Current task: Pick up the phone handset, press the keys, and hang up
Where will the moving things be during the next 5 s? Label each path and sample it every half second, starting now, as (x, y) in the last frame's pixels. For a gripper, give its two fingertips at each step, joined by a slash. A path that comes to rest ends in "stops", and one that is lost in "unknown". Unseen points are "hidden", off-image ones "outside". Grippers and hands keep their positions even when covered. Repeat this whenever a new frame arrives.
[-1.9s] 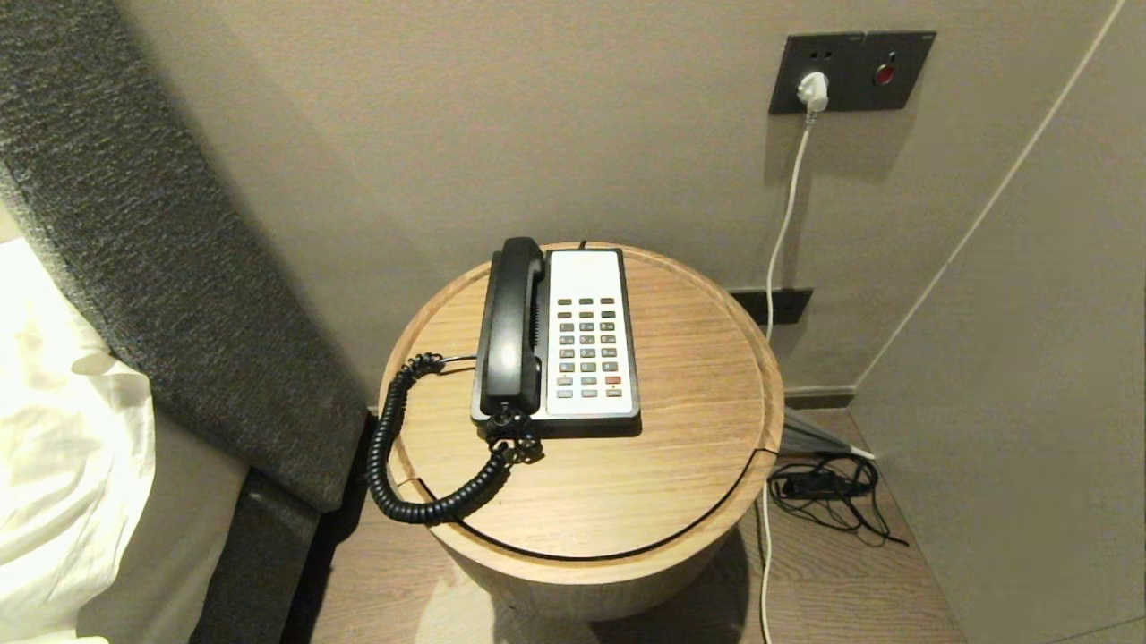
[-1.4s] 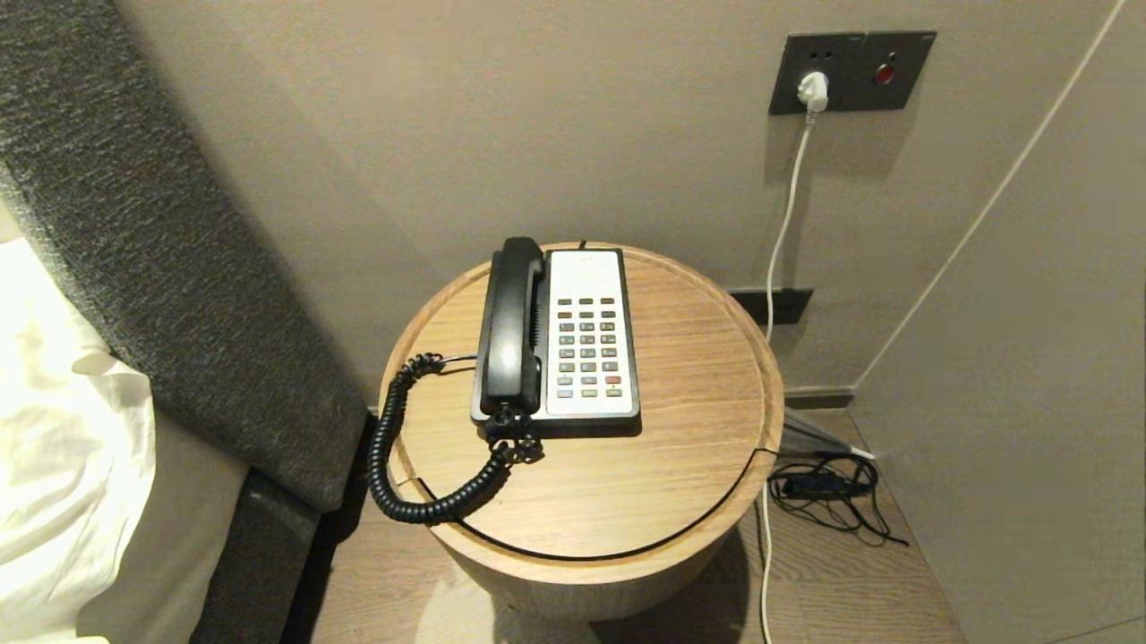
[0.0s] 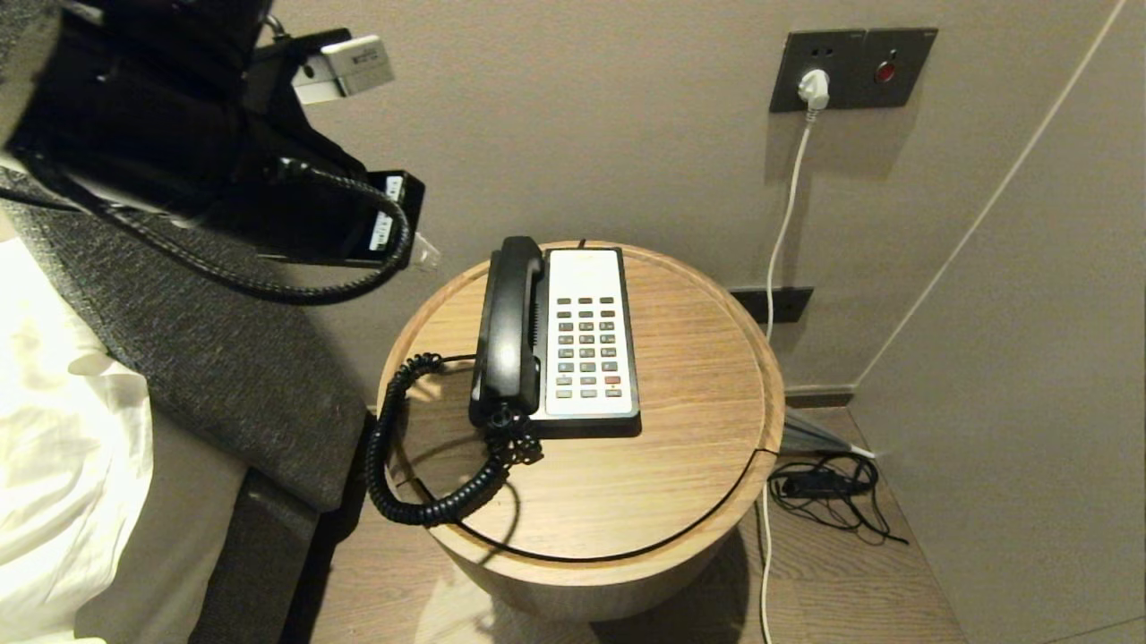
robot's left gripper: (430, 259)/(434, 259) (486, 273)/(490, 274) (499, 276)/(503, 277) (508, 282)/(512, 283) (504, 284)/(508, 285) (491, 285)/(515, 291) (466, 282)/(539, 301) (465, 294)/(552, 319) (450, 294)/(545, 315) (456, 304)/(556, 314) (461, 311)/(559, 320)

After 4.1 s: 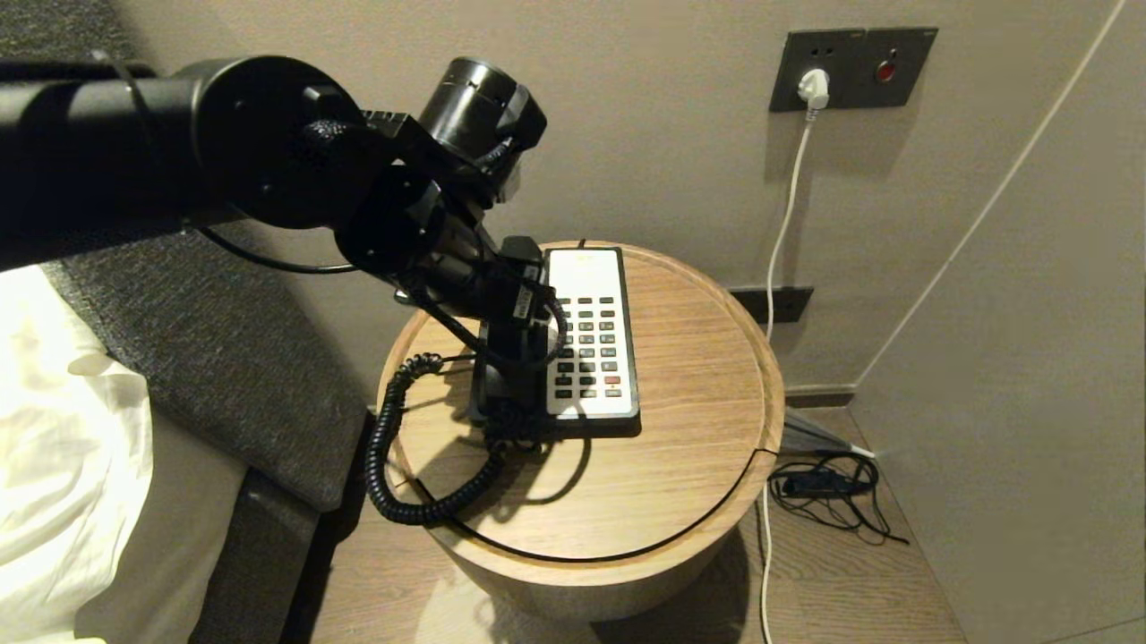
black phone handset: (512, 326) (511, 325) (509, 324) (506, 323) (500, 320) (452, 306) (292, 290) (105, 337) (81, 317) (72, 360) (59, 382)
robot's left gripper: (449, 293)/(545, 312) (457, 305)/(557, 315) (462, 312)/(558, 321) (489, 317)/(530, 321) (485, 311)/(523, 314) (457, 275)/(500, 277) (282, 268)/(338, 268) (90, 329)/(150, 328) (80, 299)/(133, 289) (67, 338)/(124, 329) (48, 358)/(108, 350)
robot's right gripper: outside outside outside outside outside outside outside outside (1087, 196)/(1089, 196) (679, 245)/(681, 246) (601, 305)/(603, 305)

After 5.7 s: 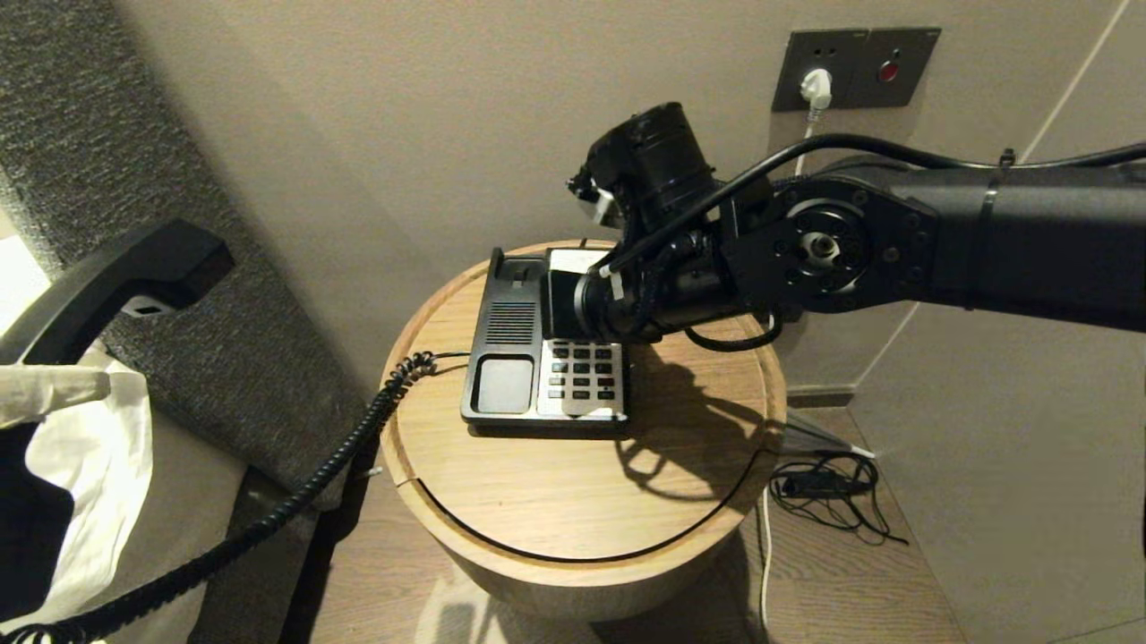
black phone handset: (52, 406) (51, 410) (57, 419) (62, 428) (66, 434) (68, 439) (71, 443) stops
robot's left gripper: (30, 384)/(91, 377) (32, 387)/(93, 379) (40, 397)/(101, 390) (47, 404)/(108, 398) (52, 410)/(112, 404) (56, 416)/(116, 410) (59, 420)/(119, 415) stops
robot's right gripper: (550, 324)/(552, 325) (551, 323)/(553, 323) (560, 313)/(562, 313) (564, 316)/(566, 316) (564, 325)/(566, 325) (575, 306)/(577, 306) (577, 318)/(579, 318) (583, 332)/(585, 332) (584, 338)/(586, 338) (594, 329)/(596, 329) (606, 334)/(609, 334)

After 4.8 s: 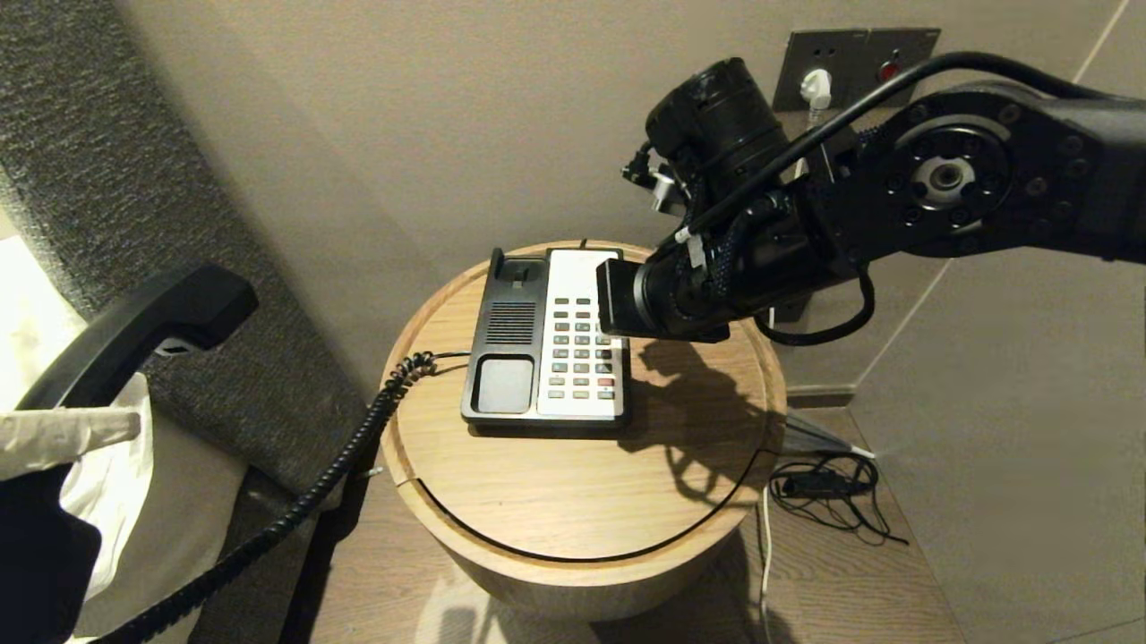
black phone handset: (75, 447) (77, 453) (81, 458) (82, 460) (83, 462) (84, 464) (84, 467) stops
robot's left gripper: (64, 421)/(124, 417) (65, 427)/(125, 423) (69, 433)/(129, 429) (70, 435)/(130, 431) (68, 432)/(128, 428) (75, 440)/(134, 436) (75, 441)/(135, 438) (76, 448)/(135, 444) stops
robot's right gripper: (604, 329)/(607, 329) (604, 342)/(606, 342) (600, 351)/(602, 351) (600, 355)/(603, 355) (610, 355)/(612, 355) (621, 368)/(623, 368) (607, 382)/(609, 382) stops

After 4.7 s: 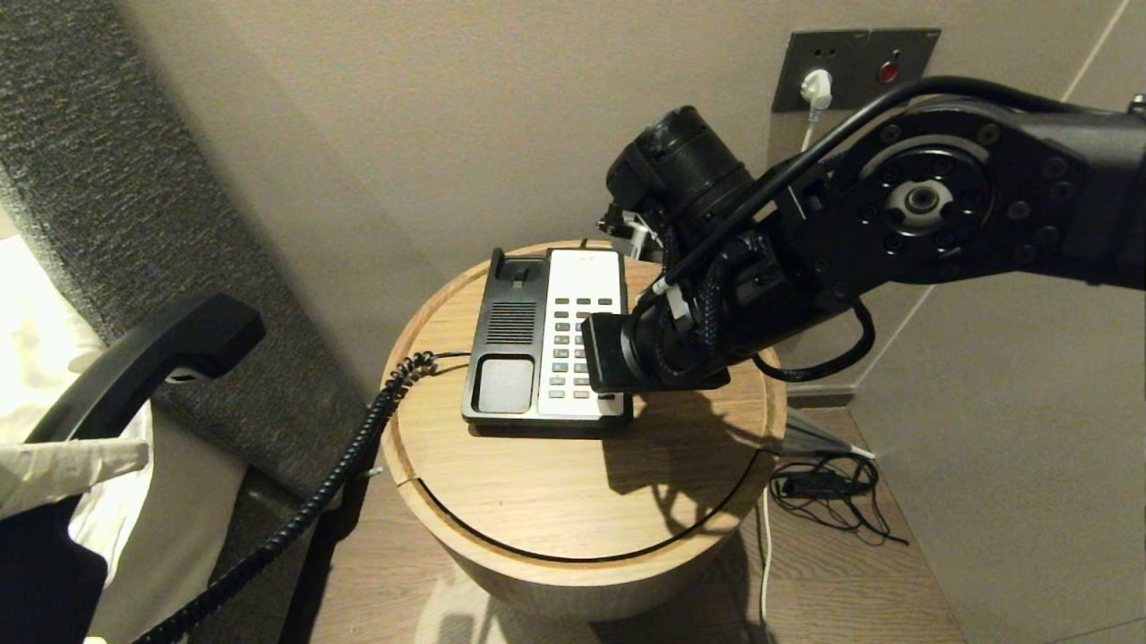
black phone handset: (86, 474) (86, 474) (86, 476) (85, 477) (112, 445) (221, 371) (364, 319) (455, 291) (497, 293) (501, 315) (506, 318)
robot's left gripper: (74, 450)/(134, 447) (73, 451)/(133, 448) (73, 453)/(133, 450) (73, 454)/(133, 451) (76, 446)/(136, 442) (207, 350)/(257, 344) (347, 308)/(395, 311) (441, 256)/(485, 261) (484, 289)/(524, 292) (480, 304)/(519, 305) (486, 294)/(525, 295)
robot's right gripper: (601, 385)/(603, 384) (600, 389)/(603, 388) (604, 390)/(606, 390) (610, 385)/(612, 385) (617, 370)/(619, 370) (810, 292)/(813, 292) outside outside outside outside outside

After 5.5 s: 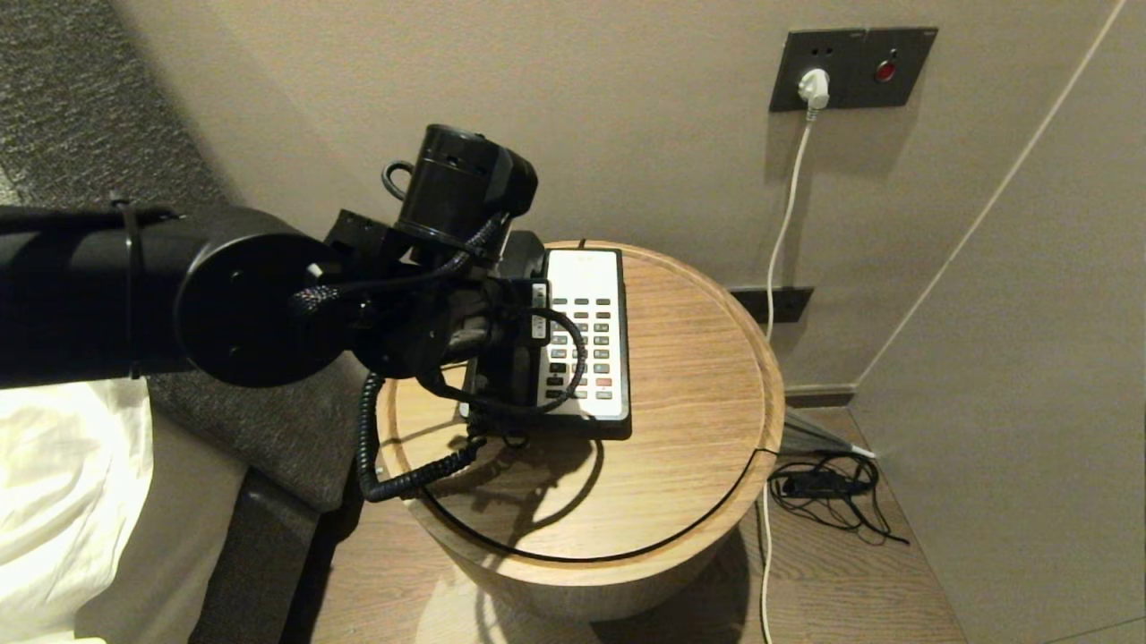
robot's left gripper: (490, 307)/(529, 307) (497, 315)/(535, 314) (480, 315)/(548, 315) (439, 308)/(496, 307) (310, 339)/(315, 339) (202, 407)/(207, 407) (211, 464)/(216, 463) (237, 483)/(242, 482) (243, 497)/(248, 497) (246, 508)/(251, 508) (246, 513)/(251, 513)
robot's right gripper: outside outside outside outside outside (1125, 428)/(1127, 429) (764, 354)/(766, 354) (669, 327)/(671, 327) (634, 354)/(636, 354) (627, 376)/(630, 377) (612, 387)/(614, 387)

